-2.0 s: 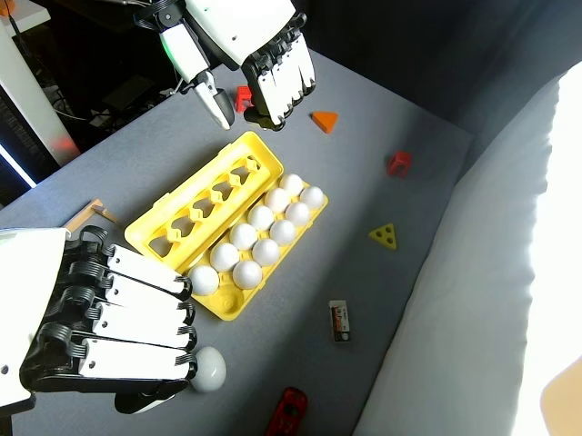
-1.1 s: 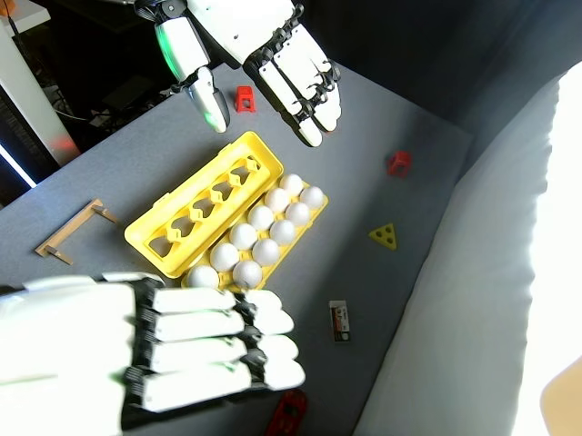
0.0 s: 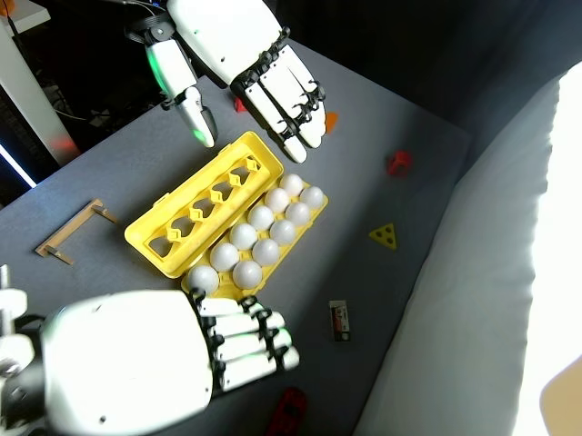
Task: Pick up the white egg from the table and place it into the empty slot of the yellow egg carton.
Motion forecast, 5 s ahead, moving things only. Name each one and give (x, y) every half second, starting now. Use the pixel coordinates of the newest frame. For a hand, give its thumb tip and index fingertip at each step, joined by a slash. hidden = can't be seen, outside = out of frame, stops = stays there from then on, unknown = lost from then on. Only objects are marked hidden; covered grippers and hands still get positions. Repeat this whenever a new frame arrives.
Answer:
left robot hand: (191, 313)/(264, 312) (197, 344)/(267, 343) (199, 352)/(267, 350) (199, 355)/(266, 352) (200, 358)/(264, 354) (198, 359)/(258, 355) (195, 359)/(251, 356) (193, 360)/(242, 357) (191, 360)/(229, 358) (187, 351)/(226, 351) (194, 304)/(238, 301)
right robot hand: (210, 145)/(301, 162) (199, 155)/(292, 172) (196, 157)/(290, 174) (195, 156)/(290, 174) (195, 155)/(289, 174) (195, 155)/(288, 175) stops

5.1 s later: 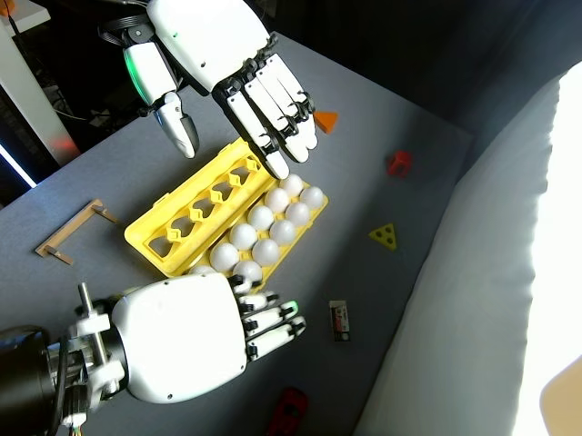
white egg: hidden (228, 270) (236, 268) (235, 278) (229, 284) (230, 288) (226, 291) (224, 289) (226, 294) stops
left robot hand: (195, 292)/(241, 289) (206, 271)/(249, 274) (216, 264)/(258, 270) (215, 272)/(258, 279) (209, 279)/(252, 284) (210, 282)/(253, 287) (206, 286)/(249, 291) (204, 284)/(246, 289) (202, 271)/(266, 292) (197, 272)/(270, 307) (189, 285)/(251, 330)
right robot hand: (191, 156)/(284, 177) (190, 157)/(284, 178) (191, 156)/(284, 177) (190, 155)/(285, 176) (189, 155)/(284, 177) (189, 156)/(283, 177) (189, 155)/(282, 178) (189, 155)/(282, 178) (188, 156)/(283, 178) (186, 156)/(278, 178) (186, 155)/(270, 177)

